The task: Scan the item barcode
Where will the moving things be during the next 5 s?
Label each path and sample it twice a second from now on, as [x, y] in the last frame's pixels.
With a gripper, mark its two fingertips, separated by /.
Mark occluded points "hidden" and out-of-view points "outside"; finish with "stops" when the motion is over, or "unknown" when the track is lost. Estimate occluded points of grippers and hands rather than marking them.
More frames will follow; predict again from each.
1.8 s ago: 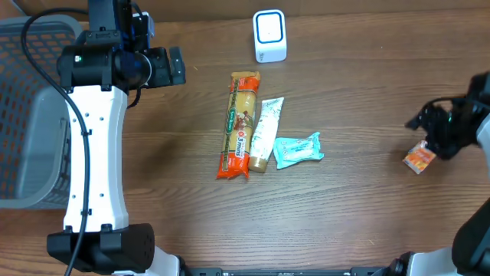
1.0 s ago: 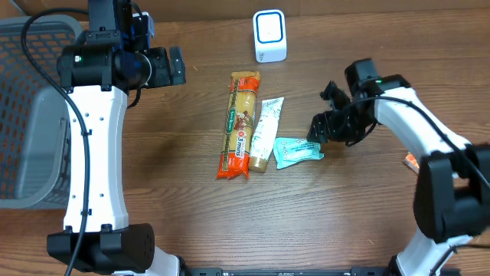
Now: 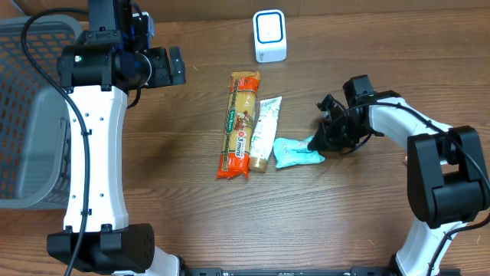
teal wipes packet: [299, 151] [347, 150] [369, 151] [341, 149] [336, 149] [336, 150] [341, 159] [344, 166] [343, 166] [339, 161] [321, 135]
robot's right gripper: [314, 148]/[315, 148] [369, 129]/[370, 129] [383, 143]/[383, 143] [331, 142]/[344, 139] [300, 144]/[323, 138] [303, 107]/[326, 108] [308, 143]/[329, 145] [322, 141]/[341, 143] [369, 167]/[387, 175] [362, 172]/[380, 180] [330, 118]/[350, 122]

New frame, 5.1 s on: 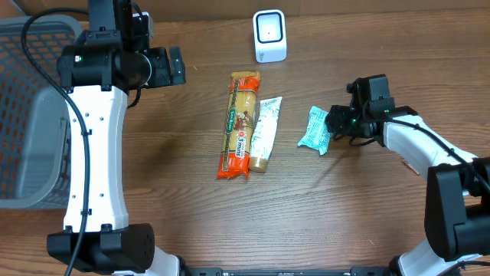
teal wipes packet: [317, 130] [318, 134] [327, 134] [332, 128] [332, 128] [329, 131] [326, 134] [328, 133] [339, 125] [331, 86] [310, 34]
robot's right gripper: [326, 120]/[346, 123] [282, 132]/[303, 128] [295, 156]/[314, 155] [343, 130]/[359, 135] [345, 123]/[364, 129] [342, 126]/[356, 132] [342, 130]/[343, 130] [340, 136]/[341, 136] [356, 111]/[356, 111] [353, 105]/[353, 105] [309, 5]/[309, 5]

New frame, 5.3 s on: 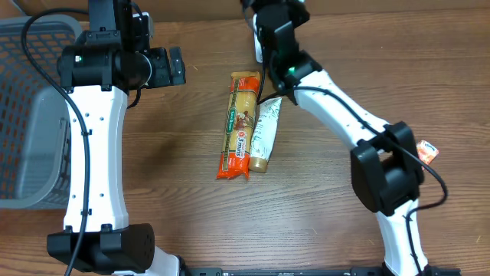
teal wipes packet: hidden [282, 18] [273, 17] [272, 13] [316, 38] [359, 79] [386, 133] [391, 144] hidden [391, 144] [391, 144]
robot's right gripper: outside [282, 18]/[282, 18] [271, 16]/[271, 16] [269, 11]/[269, 11] [309, 1]/[309, 1] [396, 87]/[396, 87] [410, 141]/[417, 145] [386, 115]/[404, 128] [276, 116]/[296, 125] [254, 130]/[273, 140] [260, 141]/[261, 141]

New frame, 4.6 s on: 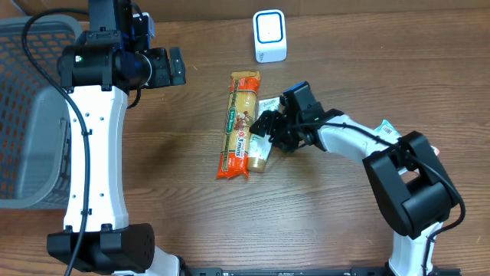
white tube with gold cap: [263, 134] [266, 140] [321, 138] [302, 147] [298, 149] [300, 150] [307, 128] [313, 105] [308, 107] [300, 122] [302, 135]
robot's right gripper: [252, 131]/[269, 141] [267, 142]/[267, 143] [323, 136]/[324, 136] [286, 158]/[307, 149] [259, 163]/[281, 155] [274, 185]/[294, 179] [321, 133]/[344, 130] [310, 109]/[330, 114] [304, 109]/[317, 120] [298, 136]/[300, 136] [307, 147]/[317, 146]

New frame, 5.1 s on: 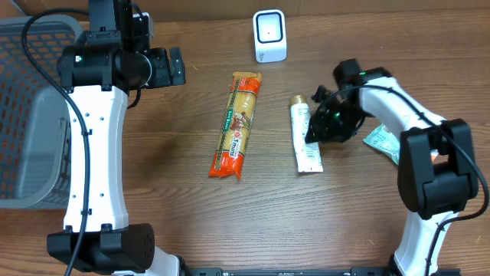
white tube with gold cap: [305, 135] [305, 135] [303, 137] [304, 139] [303, 111] [297, 97] hidden hidden hidden hidden hidden
robot's right gripper: [307, 141]/[321, 141] [305, 134]/[318, 132] [301, 140]/[304, 140] [303, 141]/[304, 141] [306, 111]/[307, 111] [297, 97]/[298, 97] [287, 28]/[289, 27] [288, 27]/[289, 26] [292, 31]/[292, 30] [298, 48]/[299, 47] [345, 91]/[346, 90]

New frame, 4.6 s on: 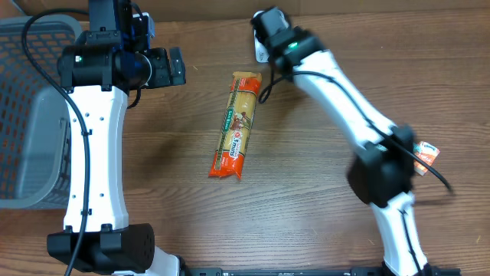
teal wipes packet: [391, 145] [394, 147] [396, 149] [412, 153] [410, 147] stops
white tube with gold cap: hidden hidden [367, 143] [382, 146] stops
orange spaghetti pack: [236, 125] [236, 125] [236, 125] [236, 125] [236, 125] [236, 125] [234, 126] [257, 129] [297, 134] [325, 140] [308, 149]
small orange packet: [422, 158] [422, 158] [422, 158] [434, 160] stops
robot's right gripper: [300, 48]/[301, 48] [339, 103]/[340, 103] [360, 141]/[364, 141] [379, 147]/[404, 154] [310, 77]/[338, 85] [243, 116]/[268, 122] [239, 122]/[250, 126] [248, 135]/[249, 136] [313, 135]/[314, 135] [327, 132]/[328, 132] [291, 151]/[300, 146]

